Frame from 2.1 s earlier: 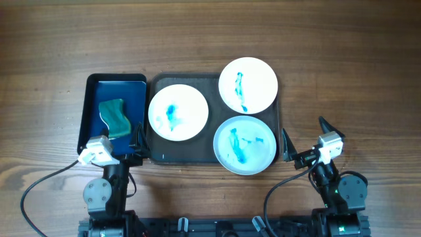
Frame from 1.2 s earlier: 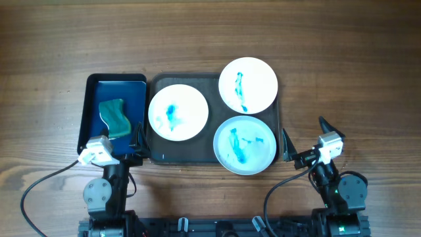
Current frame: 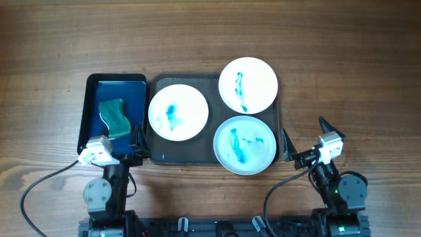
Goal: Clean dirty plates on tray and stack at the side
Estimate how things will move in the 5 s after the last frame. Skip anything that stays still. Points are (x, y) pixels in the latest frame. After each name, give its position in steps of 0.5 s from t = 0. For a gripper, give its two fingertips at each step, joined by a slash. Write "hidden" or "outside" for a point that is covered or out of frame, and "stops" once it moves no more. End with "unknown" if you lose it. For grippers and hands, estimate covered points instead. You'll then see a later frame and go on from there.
green sponge: (115, 118) (115, 118) (115, 118) (115, 118) (115, 118) (115, 118) (115, 118) (115, 119) (117, 110) (148, 103) (170, 114)
robot's left gripper: (106, 129)/(137, 123) (116, 129)/(145, 126) (109, 97)/(141, 85) (106, 105)/(137, 91) (105, 105)/(137, 91) (102, 107)/(131, 95) (105, 116)/(119, 107) (110, 123)/(122, 116) (117, 122)/(117, 122) (162, 103)/(162, 103) (192, 111)/(192, 111)
robot's right gripper: (284, 129)/(318, 117) (280, 126)/(312, 112) (267, 86)/(294, 79) (212, 97)/(228, 97) (204, 100)/(216, 101) (206, 109)/(206, 109) stops

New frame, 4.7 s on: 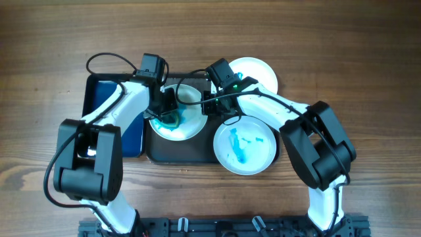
green sponge: (168, 115) (171, 114) (182, 108) (149, 93) (122, 85) (122, 85) (125, 84) (132, 83) (137, 82) stops
white plate with blue blot: (178, 113) (176, 113) (178, 111) (182, 113) (184, 102) (183, 95) (208, 105) (272, 107) (324, 109) stops
white plate with blue streak: (248, 86) (247, 86) (246, 86) (246, 86) (246, 86) (246, 86) (246, 86) (246, 86) (246, 86) (238, 85) (213, 93)
robot's left gripper: (169, 110)/(169, 110) (185, 112)/(185, 112) (186, 107)/(186, 107) (145, 79)/(145, 79) (121, 82)/(121, 82) (121, 82)/(121, 82) (123, 82)/(123, 82) (136, 78)/(136, 78) stops
robot's right gripper: (205, 109)/(206, 109) (205, 109)/(206, 109) (206, 109)/(206, 109) (207, 110)/(207, 110) (206, 101)/(206, 100) (201, 85)/(201, 85) (236, 71)/(236, 71) (351, 117)/(351, 117) (320, 77)/(333, 83) (267, 84)/(274, 85) (243, 87)/(243, 87)

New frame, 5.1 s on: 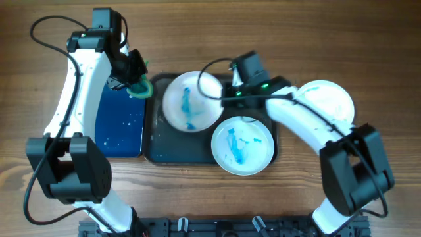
green sponge: (140, 82) (148, 86) (174, 117) (200, 110) (188, 102) (188, 109) (193, 97) (186, 113) (170, 109) (152, 87) (149, 82)
white plate with blue streak: (193, 101) (186, 113) (186, 109) (189, 106) (185, 104) (185, 110) (185, 104) (184, 116) (181, 111) (185, 111) (194, 104)
robot's left gripper: (139, 78)/(139, 78) (148, 81)/(148, 81) (176, 112)/(176, 112) (211, 110)/(211, 110) (174, 95)/(174, 95) (199, 117)/(199, 117) (176, 96)/(176, 96) (183, 116)/(183, 116) (167, 106)/(167, 106) (147, 77)/(147, 77) (147, 76)/(147, 76)
robot's right gripper: (223, 99)/(223, 99) (213, 110)/(216, 111) (214, 109)/(214, 109) (216, 107)/(217, 107) (212, 107)/(212, 107) (212, 110)/(212, 110) (208, 108)/(208, 108) (209, 111)/(209, 111) (210, 109)/(210, 109) (210, 111)/(210, 111) (238, 86)/(238, 86)

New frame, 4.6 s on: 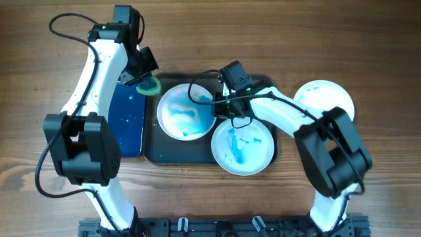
green sponge: (149, 82) (149, 82) (149, 82) (149, 82) (149, 82) (153, 84) (175, 93) (195, 109) (182, 94) (169, 95) (164, 101)
white plate with blue streak: (187, 112) (196, 103) (205, 93) (209, 89) (198, 104) (190, 113) (197, 100) (197, 100) (194, 95) (194, 94) (210, 77)
robot's left gripper: (147, 77)/(147, 77) (147, 76)/(147, 76) (147, 76)/(147, 76) (147, 76)/(147, 76) (147, 77)/(147, 77) (147, 77)/(147, 77) (180, 90)/(180, 90) (205, 115)/(205, 115) (174, 94)/(174, 94) (159, 75)/(159, 75) (163, 95)/(164, 95)
robot's right gripper: (215, 111)/(215, 111) (239, 83)/(239, 83) (234, 68)/(234, 68) (229, 82)/(229, 82) (205, 103)/(226, 100) (208, 98)/(208, 98) (226, 100)/(227, 100) (226, 100)/(227, 100) (223, 100)/(223, 100) (225, 98)/(226, 98) (236, 78)/(236, 78)

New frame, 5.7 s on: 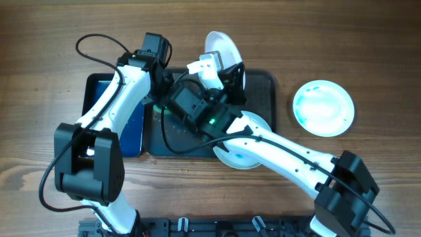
green sponge: (164, 103) (165, 103) (165, 103) (165, 103) (165, 103) (166, 103) (171, 104) (188, 112) (195, 105) (199, 105) (204, 107)
white plate with blue streak: (225, 63) (239, 72) (333, 108) (325, 107) stops
pale blue stained plate: (242, 140) (242, 140) (242, 140) (242, 140) (238, 133) (217, 106) (203, 110) (201, 103) (199, 102) (198, 105) (198, 105)
robot's left gripper: (163, 95)/(164, 95) (163, 96)/(164, 95) (164, 96)/(164, 96) (164, 96)/(164, 96) (164, 96)/(164, 96) (164, 96)/(164, 96) (168, 95)/(169, 94) (191, 108)/(191, 108) (216, 96)/(216, 96) (183, 98)/(183, 98) (218, 105)/(218, 105)
robot's right gripper: (242, 64)/(242, 64) (276, 70)/(276, 70) (360, 123)/(361, 123) (285, 115)/(300, 121) (265, 140)/(269, 141) (236, 115)/(237, 115) (227, 104)/(230, 105) (227, 106)/(227, 106) stops

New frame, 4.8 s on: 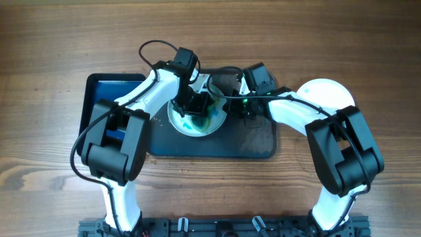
green sponge: (202, 115) (208, 95) (206, 109) (210, 108) (210, 111) (197, 105) (202, 108) (213, 101) (182, 105) (156, 85) (161, 90)
pale blue stained plate: (197, 109) (199, 101) (198, 106) (199, 103) (199, 105) (197, 105) (197, 107) (198, 103) (193, 112) (196, 107) (236, 109)
robot's left gripper: (206, 114)/(206, 114) (201, 92)/(201, 92) (193, 118)/(193, 118) (205, 96)/(205, 96) (192, 112)/(192, 112) (208, 91)/(208, 91) (189, 111)/(189, 111) (213, 95)/(213, 95) (171, 108)/(171, 108) (153, 78)/(153, 78) (159, 83)/(160, 83)
robot's right gripper: (224, 108)/(225, 108) (226, 106)/(226, 106) (224, 108)/(224, 108) (227, 105)/(227, 105) (225, 107)/(226, 107) (226, 105)/(226, 105) (224, 108)/(224, 108) (226, 105)/(226, 105) (221, 109)/(221, 109) (224, 111)/(224, 111) (267, 105)/(267, 105)

